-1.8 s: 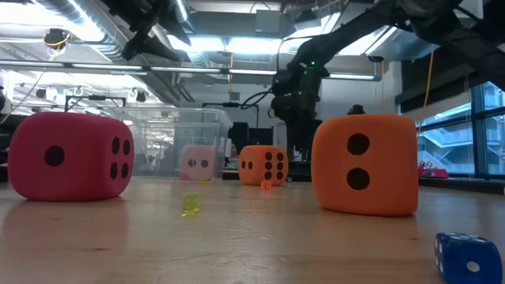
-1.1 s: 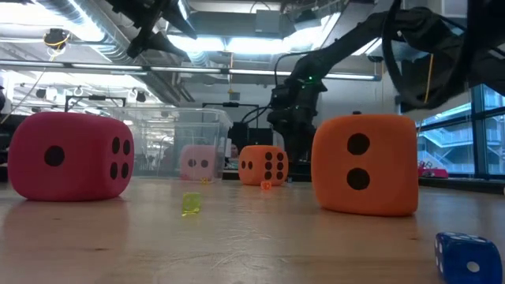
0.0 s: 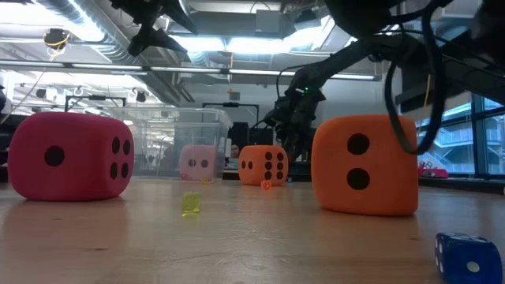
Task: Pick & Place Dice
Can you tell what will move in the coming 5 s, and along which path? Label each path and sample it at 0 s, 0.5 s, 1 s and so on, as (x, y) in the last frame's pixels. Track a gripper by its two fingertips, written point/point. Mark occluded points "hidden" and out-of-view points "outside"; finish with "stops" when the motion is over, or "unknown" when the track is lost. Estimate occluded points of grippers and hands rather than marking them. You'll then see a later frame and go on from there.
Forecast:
robot's left gripper: (188, 51)/(198, 36) (188, 51)/(198, 35) (189, 49)/(198, 33) (179, 24)/(185, 7) (169, 19)/(173, 3) (180, 18)/outside (174, 12)/outside (171, 17)/outside (171, 17)/outside (178, 17)/outside (179, 13)/outside
robot's right gripper: (282, 157)/(290, 161) (288, 159)/(299, 165) (286, 158)/(296, 164) (278, 98)/(282, 102) (323, 2)/(327, 8) (365, 23)/(370, 32) (362, 17)/(358, 33) (376, 67)/(343, 74) (402, 62)/(348, 67) (391, 65)/(342, 68) (419, 123)/(368, 116)

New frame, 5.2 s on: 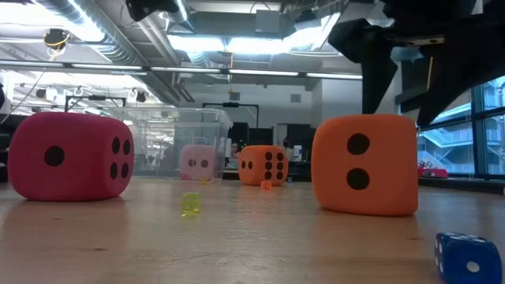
large orange foam die: (365, 165) (346, 164) (307, 163) (300, 162) (296, 151) (290, 151) (285, 151) (278, 139) (271, 119) (272, 111) (279, 126)
robot's left gripper: (179, 13)/outside (178, 15)/outside (175, 17)/(173, 0) (174, 17)/(172, 0) (172, 7)/outside (169, 4)/outside (187, 46)/(186, 34) (218, 90)/(219, 83) (223, 93)/(221, 85) (239, 101)/(234, 88) (239, 93)/(234, 78)
robot's right gripper: (422, 126)/(369, 118) (406, 148)/(350, 133) (351, 172)/(316, 155) (334, 166)/(315, 157) (317, 132)/(309, 131) (312, 104)/(312, 105) (298, 116)/(298, 116) (294, 89)/(294, 89) (290, 83)/(290, 83) (283, 74)/(283, 74) (299, 94)/(299, 94)

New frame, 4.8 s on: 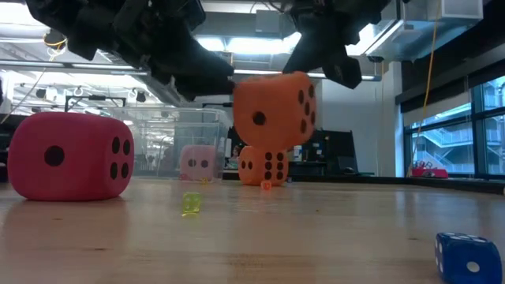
large orange foam die: (275, 111) (284, 148) (290, 163) (295, 164) (299, 164) (300, 164) (301, 164) (301, 164) (295, 163) (285, 159) (290, 159)
robot's left gripper: (240, 92)/(234, 76) (233, 103)/(228, 88) (226, 113)/(223, 95) (241, 120)/(241, 101) (267, 141)/(269, 127) (262, 147)/(267, 135) (259, 142)/(268, 132) (259, 142)/(268, 132) (256, 145)/(265, 135) (253, 148)/(263, 139) (266, 163)/(276, 152)
robot's right gripper: (286, 76)/(286, 76) (294, 119)/(294, 119) (306, 136)/(306, 136) (304, 122)/(308, 125) (336, 117)/(337, 118) (344, 122)/(345, 122) (342, 137)/(342, 137) (341, 136)/(341, 136) (328, 156)/(328, 156) (318, 151)/(318, 151) (323, 166)/(323, 166)

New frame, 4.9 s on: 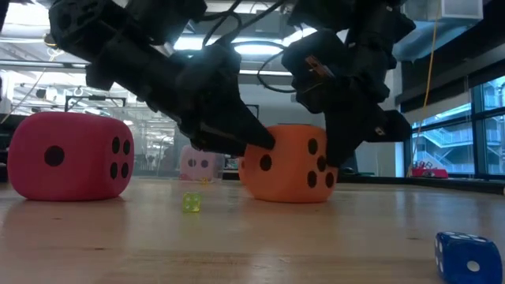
large orange foam die: (290, 163) (287, 142) (283, 121) (279, 99) (275, 112) (277, 130) (282, 150) (285, 157) (288, 153) (283, 156) (266, 160)
robot's left gripper: (265, 163)/(274, 151) (270, 159)/(278, 149) (274, 147)/(278, 140) (260, 75)/(261, 71) (252, 85)/(252, 84) (244, 135)/(244, 135) (247, 137)/(247, 137) (249, 134)/(249, 134) (254, 124)/(254, 122) (256, 125)/(259, 107) (241, 148)/(248, 131)
robot's right gripper: (322, 166)/(322, 166) (325, 168)/(325, 168) (328, 166)/(328, 166) (318, 114)/(318, 114) (314, 112)/(314, 112) (311, 149)/(311, 149) (333, 152)/(338, 156) (337, 144)/(347, 151) (327, 142)/(328, 143) (319, 137)/(319, 137) (317, 132)/(317, 132)

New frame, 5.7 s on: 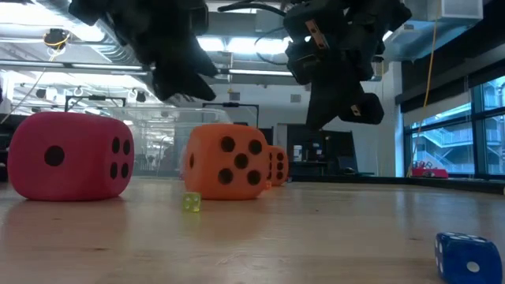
large pink foam die: (71, 156) (71, 156) (71, 156) (71, 156) (72, 156) (97, 151) (73, 157) (73, 157) (83, 148) (100, 133) (122, 112)
robot's left gripper: (215, 95)/(216, 74) (151, 32)/(142, 6) (69, 61)/(45, 41) (95, 99)/(66, 91) (105, 136)/(78, 151) (115, 170)/(100, 199) (79, 167)/(51, 192) (84, 172)/(57, 198) (76, 180)/(67, 190) (94, 136)/(90, 142) (128, 81)/(130, 81)
robot's right gripper: (309, 129)/(309, 129) (309, 131)/(309, 131) (309, 131)/(309, 131) (309, 133)/(309, 133) (327, 142)/(327, 142) (332, 140)/(332, 140) (333, 140)/(333, 140) (333, 140)/(333, 140) (333, 137)/(333, 137) (333, 85)/(333, 85) (336, 33)/(336, 33)

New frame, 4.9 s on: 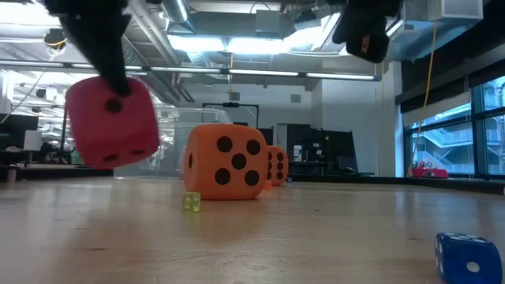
large pink foam die: (112, 121) (141, 108) (167, 103) (180, 110) (170, 131) (163, 130) (154, 136) (153, 149) (153, 154) stops
robot's left gripper: (121, 92)/(122, 93) (161, 53)/(161, 52) (178, 52)/(178, 52) (182, 93)/(182, 93) (173, 116)/(173, 116) (159, 107)/(160, 107) (155, 117)/(155, 117) (156, 125)/(159, 126) (160, 107)/(168, 106) (195, 72)/(197, 60) (171, 45)/(181, 31)
robot's right gripper: (336, 41)/(336, 41) (350, 47)/(350, 47) (349, 39)/(349, 39) (351, 32)/(351, 32) (355, 21)/(355, 21) (355, 21)/(355, 21) (348, 17)/(348, 17) (346, 17)/(346, 17) (346, 17)/(346, 17) (351, 13)/(351, 13) (359, 7)/(359, 7)

